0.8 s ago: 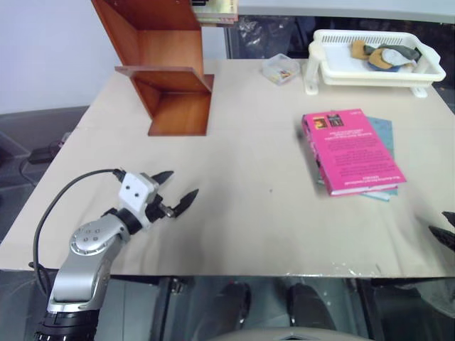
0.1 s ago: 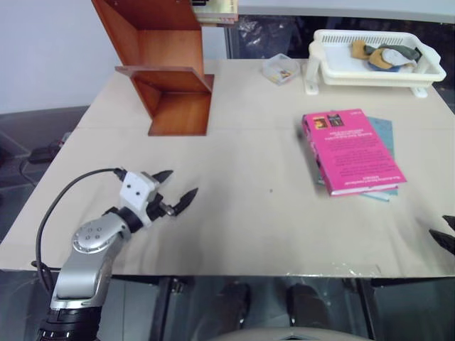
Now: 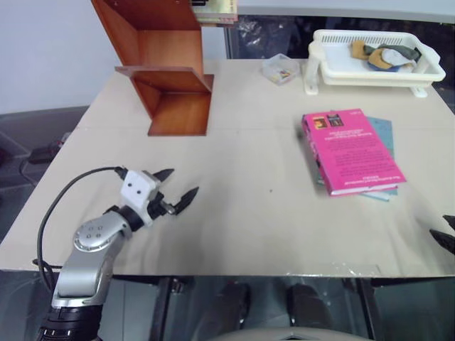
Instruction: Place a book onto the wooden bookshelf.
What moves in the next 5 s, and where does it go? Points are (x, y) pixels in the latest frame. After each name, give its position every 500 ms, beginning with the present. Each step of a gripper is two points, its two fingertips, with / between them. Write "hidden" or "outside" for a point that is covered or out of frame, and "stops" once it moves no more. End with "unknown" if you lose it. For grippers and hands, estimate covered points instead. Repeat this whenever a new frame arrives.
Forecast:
pink hardcover book: (350, 151) (350, 151) (350, 151) (348, 150) (344, 149) (341, 148) (319, 150) (298, 152) (296, 153) (299, 153) (308, 154)
teal hardcover book: (358, 153) (358, 153) (358, 153) (356, 153) (353, 151) (350, 150) (330, 151) (309, 152) (307, 153) (310, 153) (314, 154)
left gripper: (174, 169)/(199, 187) (186, 163)/(210, 180) (207, 157)/(228, 176) (216, 155)/(235, 176) (210, 157)/(226, 184) (208, 157)/(221, 188) (206, 157)/(220, 188) (205, 158)/(220, 188) (206, 151)/(221, 178) (226, 149)/(241, 162) (262, 145)/(270, 145)
right gripper: (443, 215)/(429, 229) (445, 207)/(432, 222) (434, 159)/(428, 169) (413, 133)/(412, 140) (387, 140)/(386, 144) (376, 141)/(376, 145) (353, 144)/(353, 148) (332, 148)/(332, 151) (361, 154)/(355, 160) (397, 161)/(388, 175) (401, 178)/(389, 197)

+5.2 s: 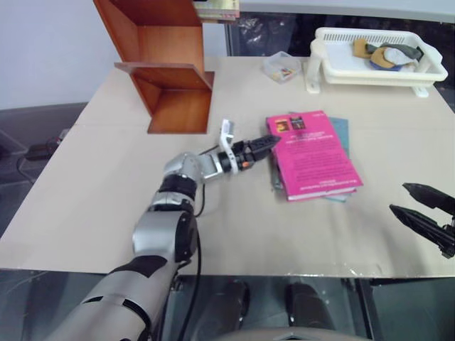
pink hardcover book: (311, 154) (318, 156) (314, 148) (306, 97) (288, 66) (260, 44) (217, 48) (178, 58) (163, 57) (156, 57) (156, 57)
left gripper: (276, 143)/(282, 138) (286, 151)/(291, 141) (279, 146)/(282, 138) (269, 104)/(273, 94) (262, 70)/(269, 77) (247, 55)/(254, 48) (212, 54)/(219, 43) (175, 58)/(178, 45) (161, 60)/(164, 43) (156, 69)/(158, 34) (151, 59)/(148, 20)
right gripper: (402, 185)/(390, 205) (404, 181)/(390, 202) (401, 183)/(386, 205) (397, 177)/(383, 200) (409, 147)/(405, 168) (401, 131)/(401, 148) (396, 121)/(398, 138) (399, 107)/(403, 124) (397, 94)/(400, 115) (397, 99)/(400, 119) (402, 102)/(405, 122)

